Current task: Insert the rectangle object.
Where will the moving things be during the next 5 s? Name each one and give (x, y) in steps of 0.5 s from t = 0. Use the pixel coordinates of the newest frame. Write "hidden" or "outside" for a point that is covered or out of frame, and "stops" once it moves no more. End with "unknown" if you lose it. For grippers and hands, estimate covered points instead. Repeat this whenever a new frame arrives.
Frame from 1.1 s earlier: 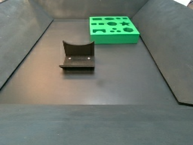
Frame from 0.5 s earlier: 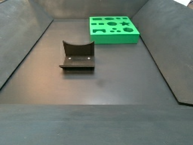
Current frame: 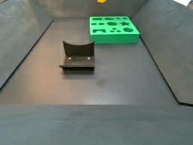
yellow rectangular peg: (102, 1) (103, 2) (103, 3) (100, 2) (101, 6) (100, 7) (98, 8) (97, 9) (96, 10) (96, 10) (97, 10)

